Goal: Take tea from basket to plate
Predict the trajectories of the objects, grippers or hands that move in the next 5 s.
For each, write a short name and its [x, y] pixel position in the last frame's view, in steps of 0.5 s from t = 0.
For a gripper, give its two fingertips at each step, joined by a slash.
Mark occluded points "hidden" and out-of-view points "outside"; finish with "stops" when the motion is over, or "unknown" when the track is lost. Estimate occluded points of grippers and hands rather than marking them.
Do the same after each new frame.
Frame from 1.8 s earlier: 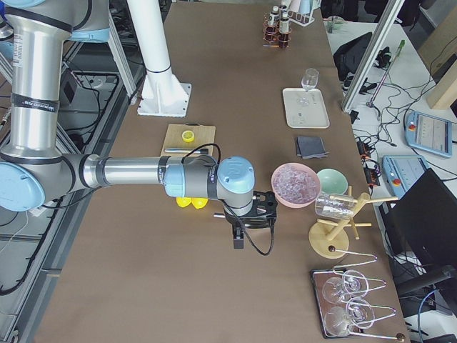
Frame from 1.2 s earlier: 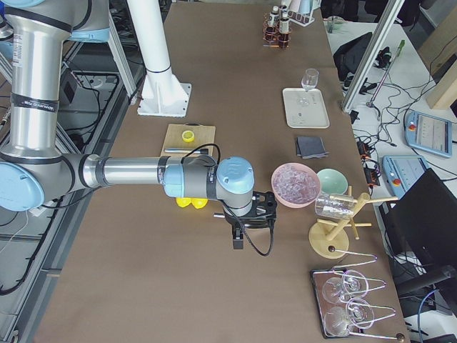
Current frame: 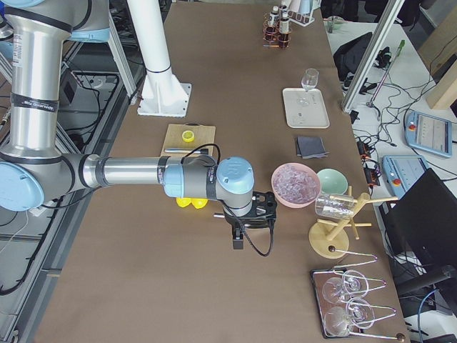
tea bottle with white cap: [284, 31] [284, 30] [284, 30] [284, 29] [284, 29] [285, 29] [284, 47] [279, 64] [270, 77] [259, 88] [253, 93]
copper wire basket: [276, 29] [276, 29] [276, 28] [276, 27] [276, 27] [276, 26] [273, 43] [269, 58] [259, 70] [248, 81] [242, 86]
tea bottle with white cap: [272, 25] [272, 25] [271, 24] [271, 23] [270, 22] [270, 20] [267, 39] [262, 55] [252, 67] [241, 77] [236, 82]
tea bottle with white cap: [282, 22] [282, 22] [281, 21] [282, 20] [282, 18] [282, 17] [280, 34] [277, 49] [268, 60] [258, 70] [252, 76]
robot's left gripper: outside outside outside outside outside outside [283, 4]/[279, 4] [279, 20]/[274, 20] [267, 34]/[262, 34] [254, 45]/[249, 45] [249, 50]/[244, 50]
robot's right gripper: [239, 217]/[239, 244] [239, 217]/[239, 244] [239, 218]/[239, 244] [239, 218]/[239, 244] [239, 218]/[239, 244] [239, 218]/[239, 244] [239, 218]/[239, 244] [239, 218]/[239, 244] [239, 219]/[239, 245] [247, 209]/[250, 234] [272, 171]/[282, 192]

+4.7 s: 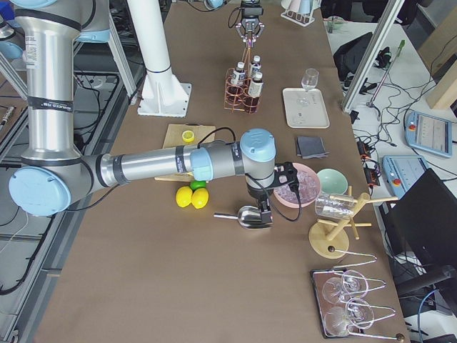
robot's right gripper: [260, 194]/[266, 218] [274, 154]/[285, 173] [270, 118]/[284, 133] [267, 96]/[281, 109] [262, 74]/[276, 85] [253, 70]/[266, 81] [251, 72]/[263, 83] [254, 73]/[267, 82] [256, 75]/[267, 82] [259, 76]/[264, 79] [260, 67]/[265, 70]

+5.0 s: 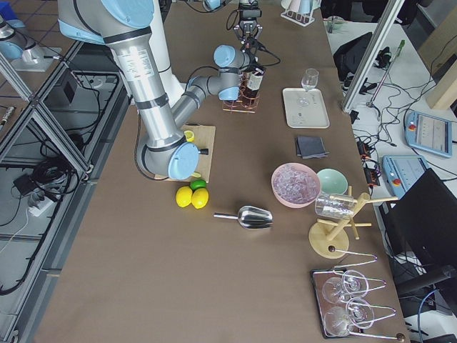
tea bottle with white cap: [253, 84] [266, 76] [279, 68] [290, 76] [302, 85] [313, 95] [309, 101] [307, 104] stops
copper wire basket: [241, 87] [243, 88] [244, 89] [247, 83] [250, 76] [253, 70] [264, 60] [272, 48] [279, 35] [283, 28] [286, 25]
tea bottle with white cap: hidden hidden [236, 86] [240, 81] [243, 75] [247, 70] [257, 57] [265, 44] [272, 30] [277, 23] [280, 20]
tea bottle with white cap: [251, 77] [252, 79] [253, 80] [255, 74] [258, 68] [261, 62] [272, 50] [280, 37] [286, 25] [290, 19] [292, 17]
robot's left gripper: [249, 50]/[244, 51] [249, 50]/[245, 50] [249, 49]/[244, 49] [249, 46]/[244, 46] [252, 41]/[247, 41] [259, 35]/[255, 35] [270, 24]/[266, 24] [280, 7]/[276, 8] outside outside outside
robot's right gripper: [260, 67]/[265, 70] [274, 57]/[279, 61] [290, 44]/[295, 48] [306, 50]/[311, 54] [327, 64]/[332, 67] [323, 74]/[327, 78] [316, 83]/[320, 87] [315, 84]/[319, 88] [313, 83]/[321, 89] [313, 82]/[321, 89] [312, 72]/[324, 82]

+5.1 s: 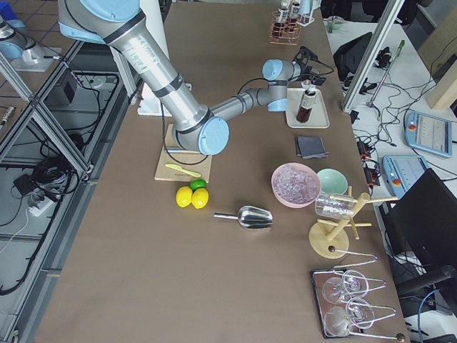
robot's right gripper: [312, 70]/[324, 80] [304, 76]/[316, 88] [294, 112]/[302, 129] [275, 153]/[277, 172] [249, 168]/[246, 189] [242, 180]/[240, 204] [236, 208]/[233, 234] [241, 203]/[242, 228] [238, 204]/[241, 228] [234, 208]/[237, 232] [234, 208]/[237, 233]

